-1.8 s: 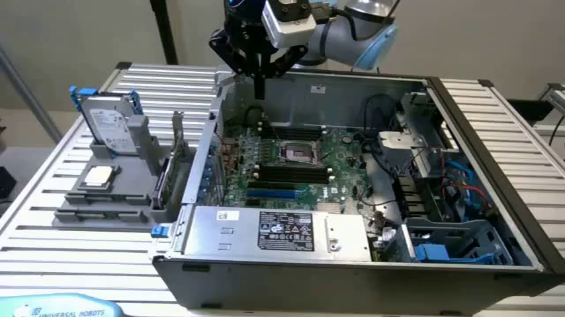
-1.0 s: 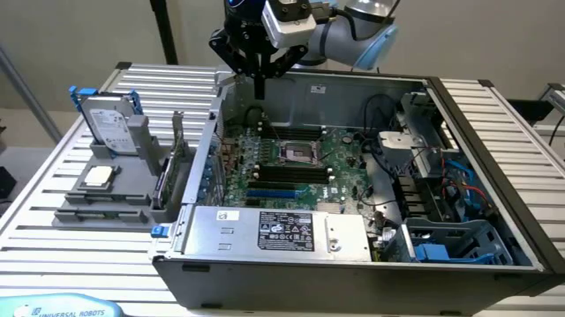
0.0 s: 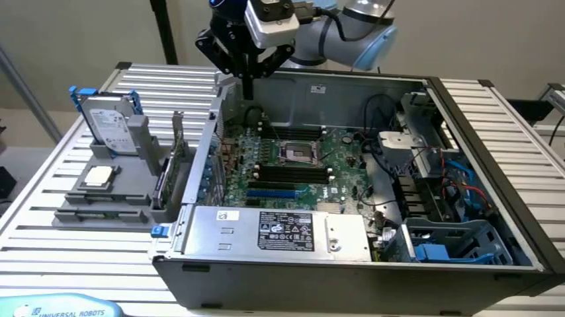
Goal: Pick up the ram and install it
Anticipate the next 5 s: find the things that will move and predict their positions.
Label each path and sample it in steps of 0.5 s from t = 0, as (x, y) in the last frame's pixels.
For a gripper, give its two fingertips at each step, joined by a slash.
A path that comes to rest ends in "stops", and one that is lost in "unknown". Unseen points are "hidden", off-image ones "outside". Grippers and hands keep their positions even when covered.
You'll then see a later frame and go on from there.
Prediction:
gripper: (251, 95)/(250, 95) (235, 97)/(235, 97) (219, 98)/(219, 98) (204, 99)/(203, 99) (187, 100)/(187, 100) (171, 101)/(170, 101) (154, 102)/(154, 102) (137, 103)/(137, 103) (121, 104)/(121, 104) (105, 106)/(105, 106) (90, 109)/(89, 109)

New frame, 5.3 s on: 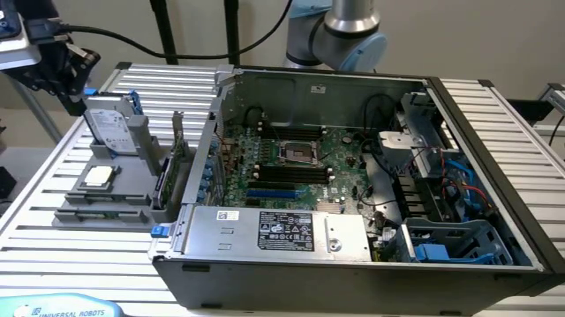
gripper: (80, 111)/(80, 111) (67, 115)/(66, 115) (64, 116)/(63, 116) stops

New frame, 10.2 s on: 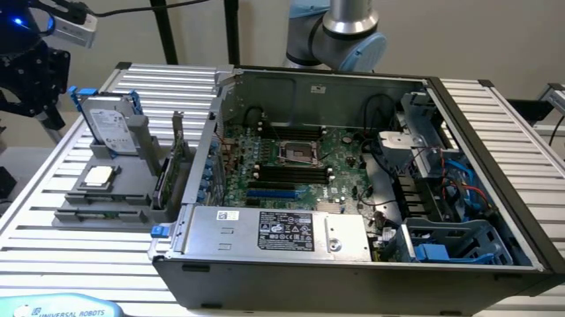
gripper: (56, 125)/(55, 125) (56, 128)/(56, 128) (56, 134)/(56, 134) (59, 141)/(58, 141) (64, 146)/(64, 147) (66, 152)/(66, 152) (69, 157)/(69, 157) (71, 162)/(71, 162) (73, 168)/(73, 168) (76, 172)/(75, 174) (81, 172)/(76, 183)

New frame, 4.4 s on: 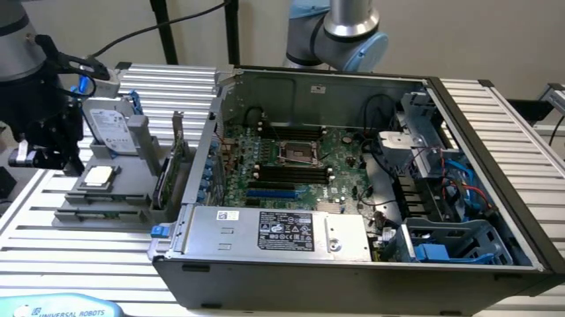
gripper: (75, 171)/(75, 172) (80, 172)/(75, 181) (85, 176)/(79, 186) (87, 180)/(82, 190) (90, 184)/(84, 194) (91, 189)/(86, 200) (92, 195)/(87, 206) (95, 198)/(90, 209) (98, 201)/(93, 212) (100, 203)/(95, 213) (102, 204)/(97, 215)

